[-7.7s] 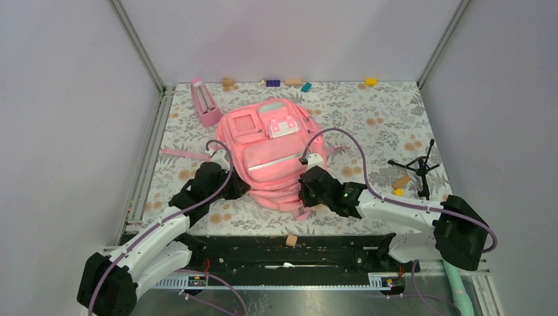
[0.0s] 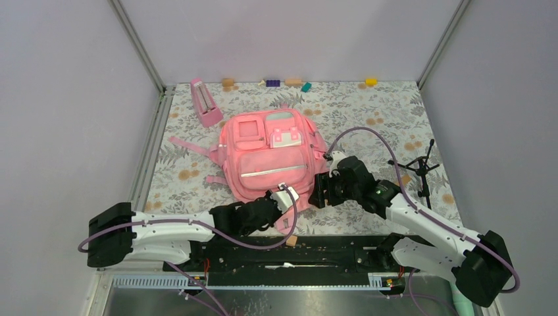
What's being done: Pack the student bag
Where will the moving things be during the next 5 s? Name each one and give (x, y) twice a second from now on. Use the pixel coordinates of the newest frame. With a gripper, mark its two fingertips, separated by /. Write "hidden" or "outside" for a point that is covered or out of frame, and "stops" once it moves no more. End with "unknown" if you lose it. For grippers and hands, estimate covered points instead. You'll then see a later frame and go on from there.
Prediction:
robot's left gripper: (283, 203)/(284, 204) (279, 203)/(280, 204) (278, 204)/(278, 205) (277, 205)/(278, 205) (278, 204)/(279, 205) (278, 204)/(279, 205) (280, 201)/(281, 202) (276, 199)/(277, 200) (269, 182)/(291, 200) (292, 166)/(314, 183) (294, 168)/(310, 180)
robot's right gripper: (309, 201)/(322, 196) (295, 194)/(307, 191) (293, 198)/(300, 198) (297, 199)/(298, 199) (297, 198)/(298, 198) (298, 198)/(298, 198) (302, 197)/(302, 197) (298, 193)/(298, 193) (310, 202)/(310, 202) stops

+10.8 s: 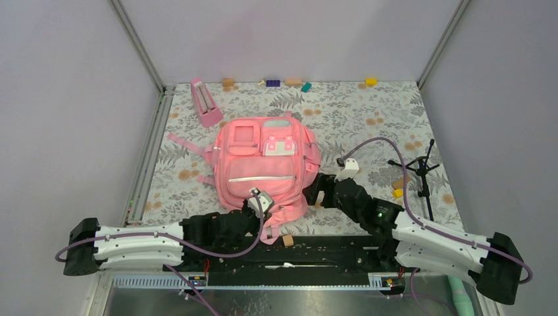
robot's left gripper: (270, 212)/(271, 214) (267, 212)/(271, 216) (270, 207)/(280, 216) (276, 212)/(276, 212) (274, 214)/(275, 215) (271, 214)/(272, 214) (259, 205)/(260, 206) stops
robot's right gripper: (303, 190)/(323, 189) (294, 189)/(294, 189) (292, 183)/(292, 183) (289, 183)/(301, 184) (286, 214)/(297, 206) (298, 205)/(316, 198) (318, 185)/(333, 184) (311, 173)/(317, 177) (310, 167)/(314, 171) (316, 160)/(318, 163) (316, 171)/(319, 176)

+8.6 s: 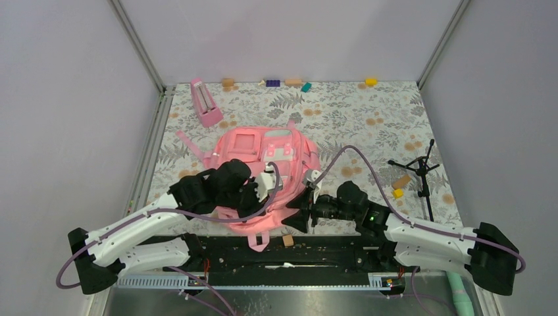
robot's left gripper: (265, 213)/(266, 213) (262, 215)/(262, 215) (260, 208)/(263, 217) (264, 195)/(272, 219) (258, 186)/(271, 213) (256, 183)/(269, 211) (262, 188)/(272, 217) (273, 210)/(274, 215) (272, 218)/(272, 218) (273, 214)/(273, 215) (273, 212)/(273, 213)
robot's right gripper: (281, 221)/(286, 206) (270, 222)/(274, 201) (268, 218)/(268, 218) (274, 213)/(274, 213) (277, 215)/(277, 215) (279, 221)/(279, 221) (280, 222)/(280, 222) (281, 223)/(281, 223) (291, 215)/(294, 199) (283, 227)/(289, 217) (280, 227)/(289, 219)

